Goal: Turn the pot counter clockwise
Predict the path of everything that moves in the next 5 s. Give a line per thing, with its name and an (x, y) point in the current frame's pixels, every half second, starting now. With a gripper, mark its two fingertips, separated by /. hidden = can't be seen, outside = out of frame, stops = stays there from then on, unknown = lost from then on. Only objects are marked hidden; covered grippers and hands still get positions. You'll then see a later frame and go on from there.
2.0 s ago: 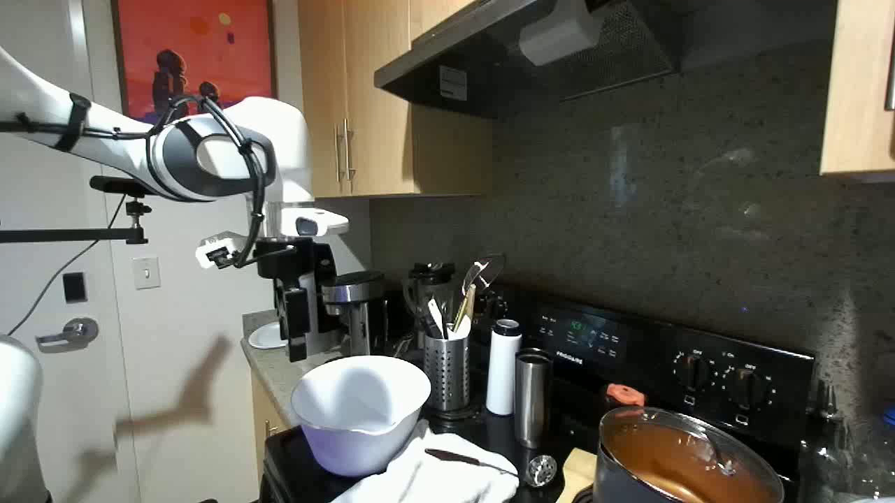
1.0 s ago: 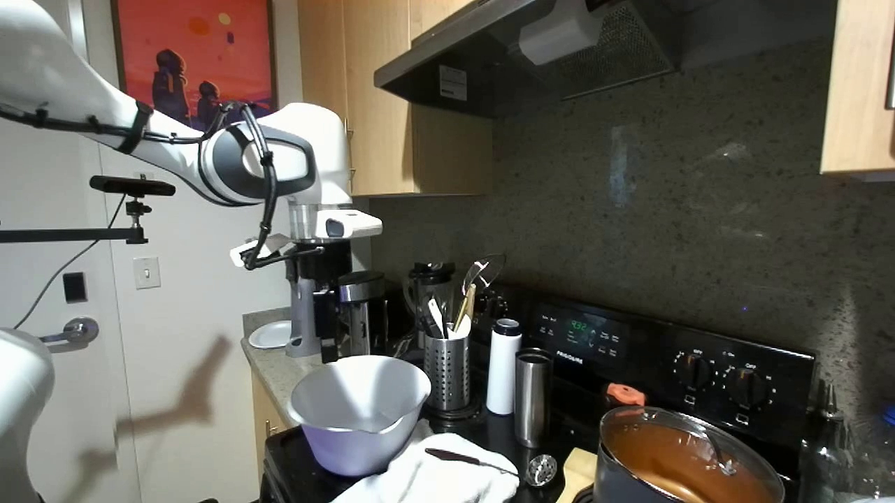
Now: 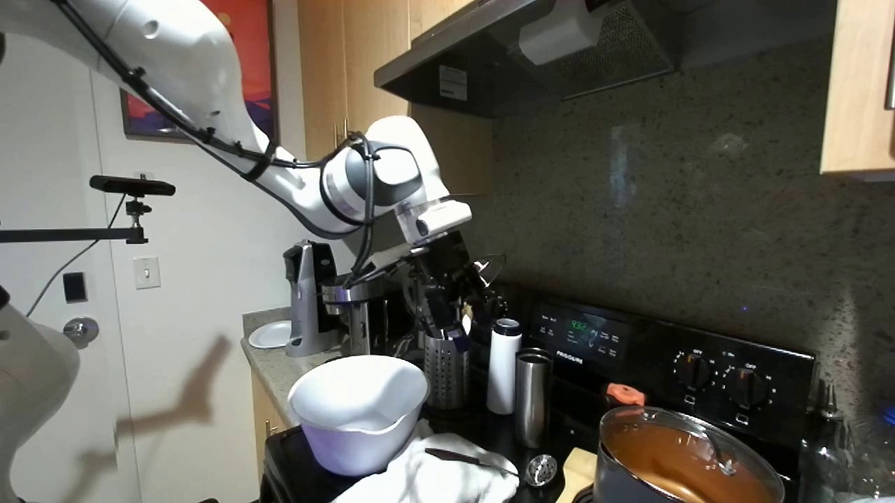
gripper: (467, 347)/(483, 324) (525, 352)/(543, 328) (567, 372)/(582, 349) (583, 376)/(598, 353) (588, 376)/(601, 352) (592, 386)/(605, 363) (607, 403)/(618, 378) (617, 397)/(626, 372) (624, 404)/(634, 378) (627, 402)/(634, 383) (627, 398)/(630, 391)

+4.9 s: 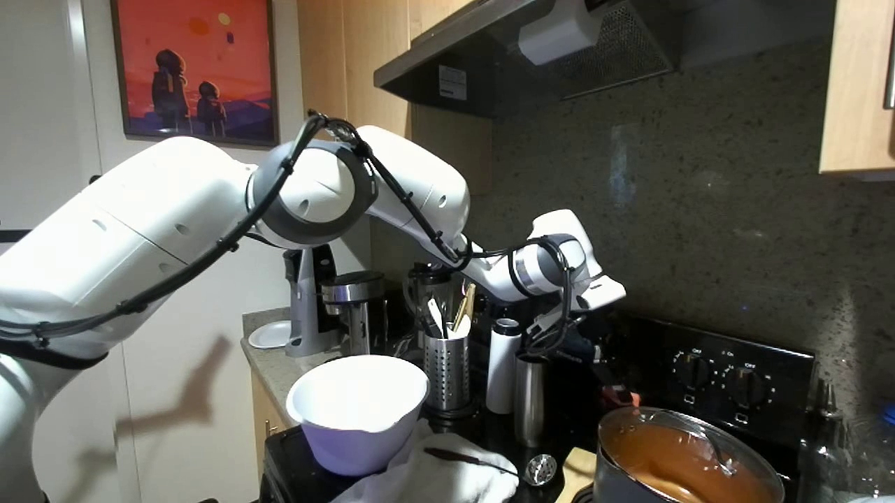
dark pot with glass lid and orange handles: (685, 461) (684, 461) (684, 461) (682, 461) (681, 461) (680, 461) (677, 461) (676, 460) (674, 460) (672, 459) (667, 457)
gripper: (628, 399)/(631, 391) (626, 396)/(628, 392) (624, 395)/(625, 391) (622, 395)/(623, 391) (618, 396)/(620, 392) (613, 397)/(616, 394) (606, 398)/(610, 395) (602, 398)/(608, 396) (599, 398)/(606, 396) (588, 398)/(596, 396) (582, 397)/(591, 396)

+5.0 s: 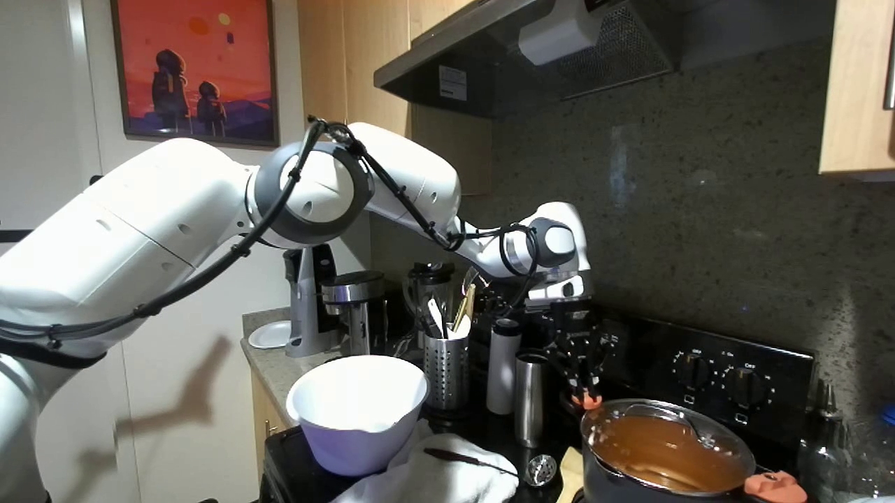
gripper: (582, 397)/(591, 396) (575, 397)/(583, 397) (567, 398)/(587, 397) (552, 402)/(598, 400) (549, 396)/(597, 394) (556, 379)/(604, 374) (572, 369)/(616, 360) (619, 398)/(660, 388) (674, 432)/(702, 415) (713, 458)/(708, 429) (748, 487)/(718, 452)

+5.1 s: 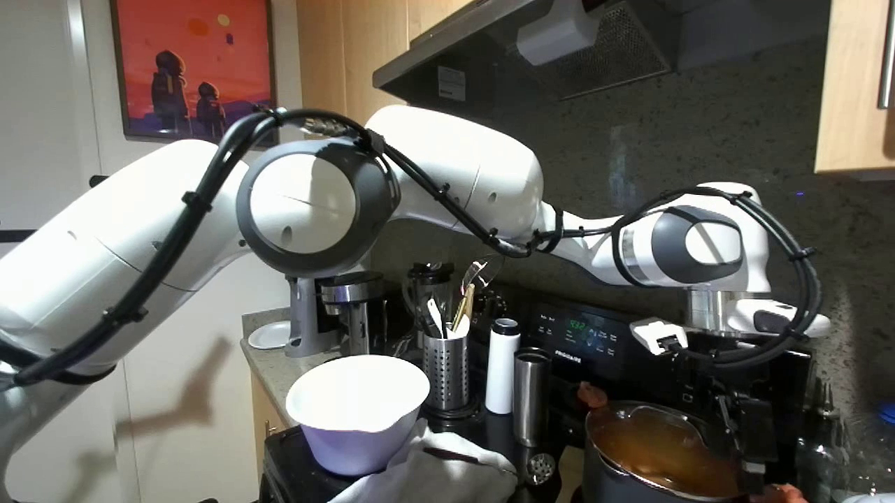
gripper: (752, 489)/(720, 454) outside/(739, 466) outside/(741, 468) (784, 500)/(745, 463) (780, 498)/(762, 481) (781, 493)/(772, 485) (780, 493)/(773, 485) (783, 493)/(781, 486) (785, 492)/(785, 484) (788, 482)/(790, 475) (788, 481)/(792, 474)

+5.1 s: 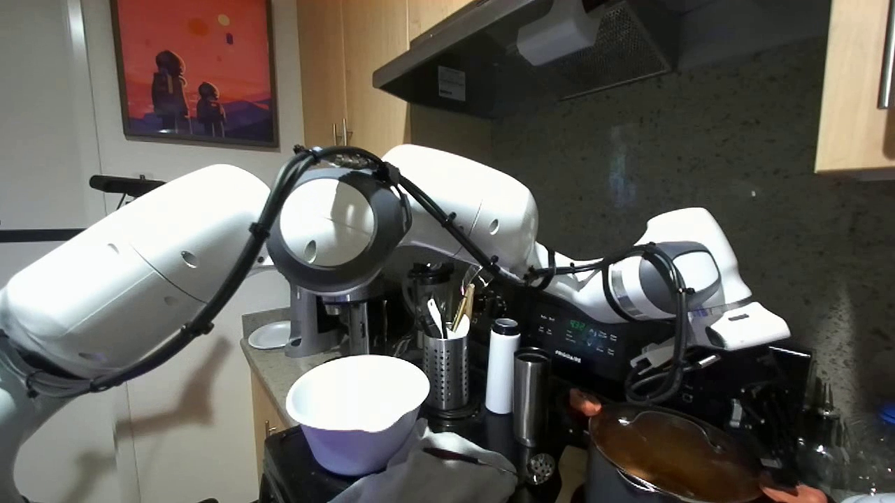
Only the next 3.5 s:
gripper: (788, 481)/(792, 474) (781, 502)/(791, 493) (761, 491)/(789, 465) (752, 457)/(765, 428) (720, 433)/(710, 405) (684, 404)/(664, 378) (610, 383)/(591, 359) (608, 387)/(590, 363)

